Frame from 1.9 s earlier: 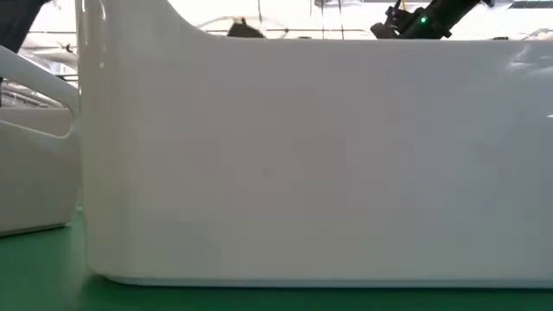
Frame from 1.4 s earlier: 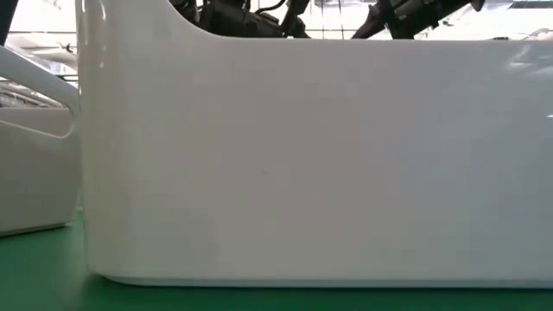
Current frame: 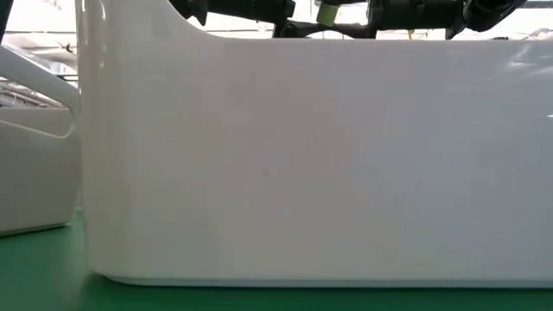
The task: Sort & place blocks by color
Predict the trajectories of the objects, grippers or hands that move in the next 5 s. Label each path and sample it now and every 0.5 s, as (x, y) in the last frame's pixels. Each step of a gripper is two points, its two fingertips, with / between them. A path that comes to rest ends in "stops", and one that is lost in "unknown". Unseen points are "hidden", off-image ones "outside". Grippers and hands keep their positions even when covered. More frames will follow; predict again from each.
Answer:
green block: (327, 13) (353, 31) (461, 30) (459, 4) hidden hidden hidden hidden hidden hidden hidden
left gripper: (334, 3)/(329, 27) (347, 10)/(340, 36) (334, 39)/(315, 60) (316, 29)/(309, 31) (281, 0)/(285, 20) outside outside outside outside (220, 3)/(210, 16) (261, 24)/(247, 45)
right gripper: (320, 0)/(325, 27) (351, 22)/(357, 41) (437, 22)/(486, 28) (452, 0)/(472, 3) outside outside (484, 56)/(518, 56) (495, 82)/(529, 82) (505, 111)/(539, 111) (501, 125)/(536, 125) (501, 125)/(536, 125)

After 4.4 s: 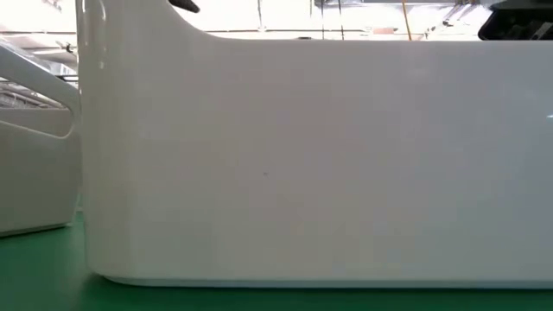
left gripper: (207, 0)/(199, 11) (270, 15)/(257, 37) (228, 59)/(211, 77) (186, 103)/(165, 117) (164, 147)/(138, 155) (156, 160)/(130, 168) (147, 155)/(121, 164) (144, 153)/(118, 161) stops

